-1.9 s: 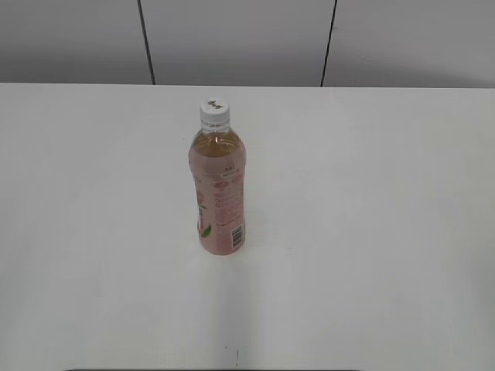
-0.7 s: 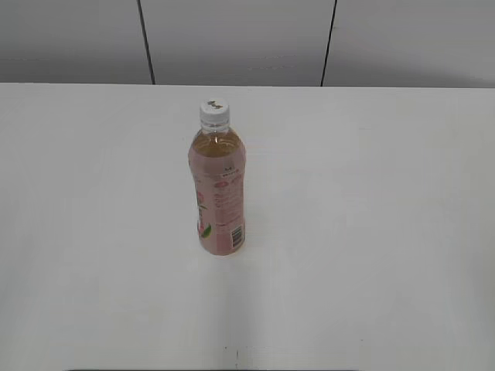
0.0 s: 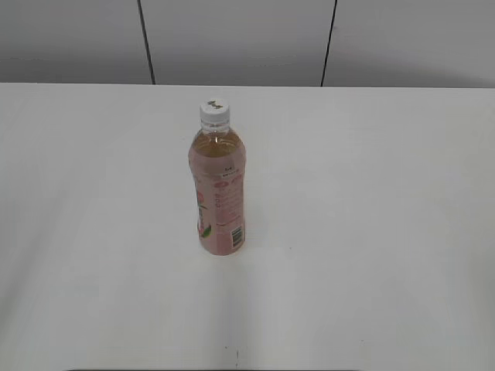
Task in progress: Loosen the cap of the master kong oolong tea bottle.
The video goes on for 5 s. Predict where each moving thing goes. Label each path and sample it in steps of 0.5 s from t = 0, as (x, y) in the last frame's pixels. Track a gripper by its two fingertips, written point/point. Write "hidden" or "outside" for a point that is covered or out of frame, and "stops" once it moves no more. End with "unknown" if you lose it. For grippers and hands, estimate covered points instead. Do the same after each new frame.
robot's left gripper: outside outside outside/(28, 135) (99, 143)/(135, 163) (152, 199)/(181, 225) (180, 196)/(207, 222) (208, 172)/(236, 196) (209, 170)/(237, 192) (221, 175)/(239, 191) (219, 176)/(237, 195) (208, 168)/(225, 190)
robot's right gripper: outside outside outside outside outside outside outside outside outside outside (365, 93)/(403, 101)

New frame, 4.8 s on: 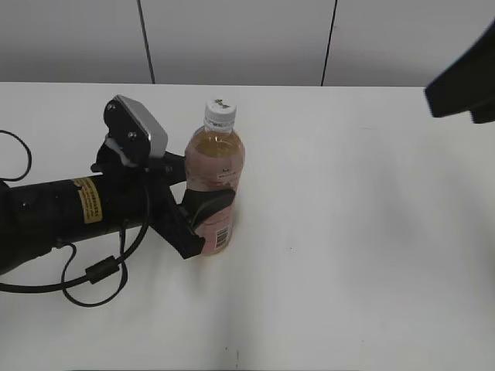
pink-labelled oolong tea bottle: (214, 180) (207, 176) (210, 174) (215, 172) (215, 172) (215, 172) (215, 173) (214, 173) (214, 172) (214, 168) (214, 163)
white bottle cap: (220, 111) (220, 108) (229, 110) (241, 113) (240, 113) (240, 113) (240, 116) (240, 119) (239, 115) (236, 103) (234, 91)
robot's left gripper: (212, 170)/(230, 191) (201, 165)/(219, 187) (201, 165)/(218, 188) (211, 165)/(227, 188) (211, 165)/(227, 189) (211, 165)/(227, 189) (211, 165)/(227, 189) (211, 165)/(227, 190) (211, 166)/(227, 190) (209, 164)/(225, 187) (210, 157)/(227, 180)
robot's right gripper: (428, 108)/(462, 111) (277, 80)/(321, 96) (220, 64)/(261, 90) (220, 87)/(261, 110) (222, 97)/(263, 118) (223, 103)/(256, 119) (226, 107)/(249, 117) (230, 116)/(246, 113) (239, 121)/(235, 103) (240, 115)/(222, 95) (241, 103)/(221, 84)

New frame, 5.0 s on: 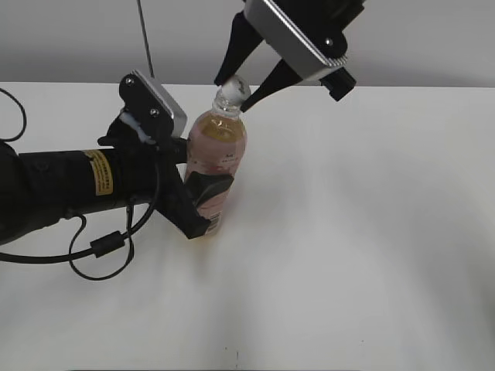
pink-labelled oolong tea bottle: (213, 163) (222, 147) (230, 140) (235, 158) (233, 169) (233, 179) stops
white bottle cap: (234, 90) (291, 74) (349, 90) (394, 192) (389, 228) (381, 225) stops
robot's left gripper: (211, 155)/(229, 177) (215, 139)/(235, 160) (229, 129)/(250, 147) (234, 147)/(254, 165) (231, 158)/(250, 176) (231, 167)/(250, 184) (231, 158)/(255, 179) (232, 155)/(257, 179) (178, 181)/(204, 201) (76, 108)/(109, 114) outside/(11, 76)
robot's right gripper: (241, 99)/(221, 79) (286, 76)/(272, 54) (347, 99)/(355, 87) (388, 200)/(401, 192) (376, 232)/(389, 225) (372, 229)/(388, 220) (366, 232)/(393, 218) (368, 234)/(395, 220) (372, 227)/(400, 213) (405, 221)/(439, 213) (474, 221)/outside

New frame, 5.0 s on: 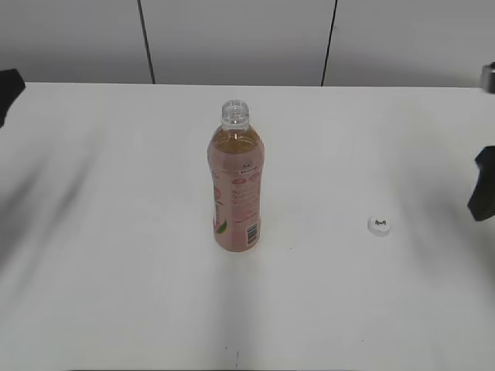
robot's left gripper: outside/(11, 76) outside outside outside outside outside outside outside outside outside outside
robot's right gripper: (474, 221)/outside outside outside outside stops

